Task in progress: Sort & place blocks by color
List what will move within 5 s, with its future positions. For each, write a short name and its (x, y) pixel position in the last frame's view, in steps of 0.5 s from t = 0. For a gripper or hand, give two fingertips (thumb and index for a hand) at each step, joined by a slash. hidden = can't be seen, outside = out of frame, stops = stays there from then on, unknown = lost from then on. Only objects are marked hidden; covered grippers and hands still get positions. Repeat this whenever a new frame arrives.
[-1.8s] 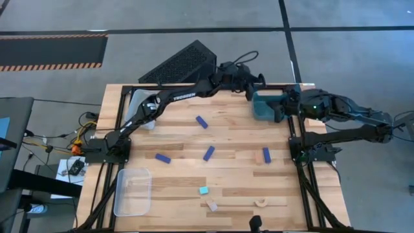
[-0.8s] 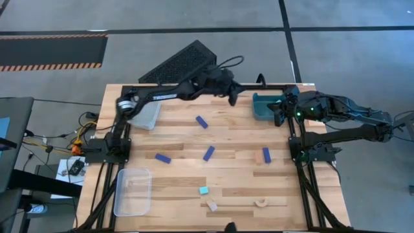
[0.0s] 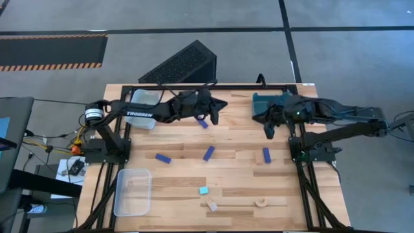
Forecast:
robot's left gripper: (227, 103)/(227, 103) (227, 105)/(227, 105) (223, 95)/(223, 95) (201, 110)/(201, 110) (185, 139)/(185, 141) (196, 167)/(194, 175) (207, 185)/(206, 193) (205, 188)/(204, 196) (204, 175)/(203, 183) (206, 174)/(205, 182) (202, 180)/(202, 191)
robot's right gripper: (251, 119)/(251, 118) (251, 127)/(251, 126) (251, 124)/(252, 123) (240, 128)/(240, 127) (214, 146)/(215, 145) (220, 170)/(221, 169) (224, 170)/(225, 170) (223, 170)/(224, 170) (223, 171)/(224, 171) stops

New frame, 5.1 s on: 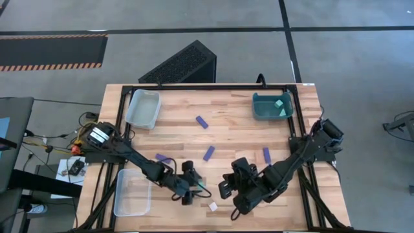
teal cube: (201, 184) (201, 184) (202, 182) (212, 165) (223, 144) (228, 110) (231, 108) (227, 98) (224, 95) (223, 93) (223, 91)
robot's left gripper: (202, 179)/(202, 190) (203, 179)/(202, 191) (203, 178)/(203, 183) (214, 166)/(214, 171) (226, 142)/(226, 146) (229, 109)/(230, 113) (233, 107)/(233, 112) (227, 92)/(228, 97) (224, 94)/(224, 99) (224, 90)/(224, 97) (221, 83)/(223, 92)
robot's right gripper: (222, 176)/(224, 176) (224, 182)/(225, 181) (224, 182)/(225, 182) (226, 182)/(227, 181) (244, 152)/(245, 151) (252, 127)/(253, 126) (243, 111)/(245, 110) (227, 100)/(229, 100) (220, 91)/(222, 91) stops

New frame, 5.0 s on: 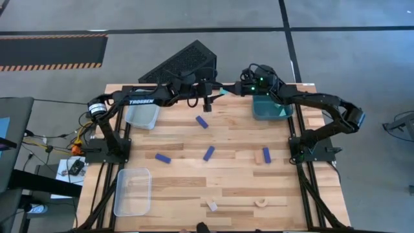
teal cube: (223, 91) (244, 93) (261, 107) (266, 113) hidden (268, 115) stops
human hand: outside (189, 229)/(186, 224) (186, 223)/(182, 216) (191, 228)/(188, 224) outside outside outside outside outside outside outside
robot's left gripper: (221, 83)/(223, 92) (212, 67)/(216, 75) (207, 65)/(212, 72) (210, 73)/(215, 79) (221, 88)/(224, 94) (223, 97)/(225, 101) (225, 100)/(225, 101) (211, 139)/(211, 140) (206, 161)/(206, 161) (223, 160)/(222, 163) (229, 176)/(226, 183)
robot's right gripper: (222, 89)/(223, 89) (245, 87)/(247, 87) (263, 100)/(267, 100) (260, 103)/(268, 102) (246, 122)/(252, 118) (240, 135)/(245, 132) (239, 147)/(243, 145) (226, 150)/(228, 149) (229, 169)/(230, 169) (239, 169)/(239, 168) (252, 170)/(253, 169)

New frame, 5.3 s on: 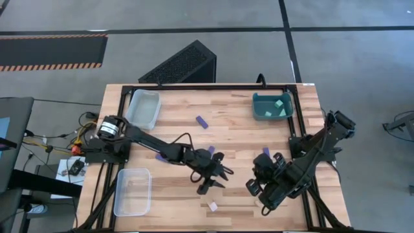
robot's left gripper: (227, 182)/(225, 188) (218, 181)/(216, 187) (214, 196)/(211, 201) (215, 195)/(212, 204) (217, 196)/(213, 207) (216, 200)/(209, 210) (215, 198)/(212, 204) (212, 166)/(213, 172) (180, 113)/(183, 117) (146, 101)/(151, 102) (145, 103)/(151, 104)
robot's right gripper: (253, 169)/(254, 168) (255, 166)/(256, 164) (262, 183)/(264, 182) (260, 190)/(262, 188) (249, 190)/(251, 189) (249, 192)/(250, 191) (249, 193)/(250, 192) (248, 180)/(249, 179) (240, 158)/(241, 157) (242, 136)/(244, 135) (241, 144)/(241, 144)

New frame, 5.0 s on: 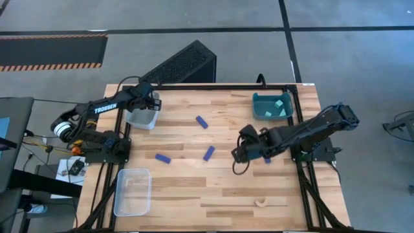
robot's left gripper: (145, 103)/(151, 104) (160, 96)/(167, 98) (195, 120)/(197, 127) (204, 162)/(204, 171) (210, 171)/(209, 180) (213, 158)/(214, 167) stops
robot's right gripper: (241, 144)/(241, 144) (244, 161)/(244, 161) (256, 179)/(257, 176) (266, 206)/(267, 195) (263, 212)/(263, 202) (259, 215)/(259, 205) (251, 211)/(251, 202) (251, 213)/(251, 204) (251, 213)/(251, 205) (251, 211)/(251, 207) (249, 204)/(249, 201)

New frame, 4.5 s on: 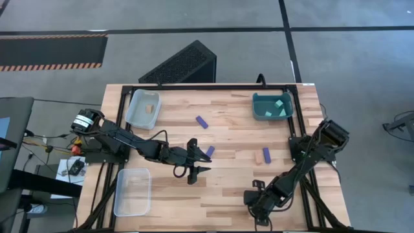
natural wooden arch block: hidden hidden hidden (217, 154) (216, 143) (217, 138) (201, 122) (142, 109) (140, 110) stops
robot's left gripper: (210, 159)/(211, 168) (210, 157)/(211, 166) (210, 147)/(211, 153) (214, 149)/(214, 153) (220, 149)/(218, 150) (219, 142)/(219, 142) (199, 123)/(201, 124) (147, 100)/(151, 101) (140, 101)/(149, 103) (153, 96)/(162, 99) (170, 93)/(178, 96)
robot's right gripper: (251, 211)/(251, 207) (249, 204)/(249, 201) (229, 174)/(229, 171) (218, 153)/(218, 150) (216, 143)/(217, 139) (217, 142)/(219, 137) (237, 133)/(242, 129) (255, 132)/(261, 130) (261, 133)/(270, 131) (257, 146)/(265, 144) (254, 158)/(262, 157)

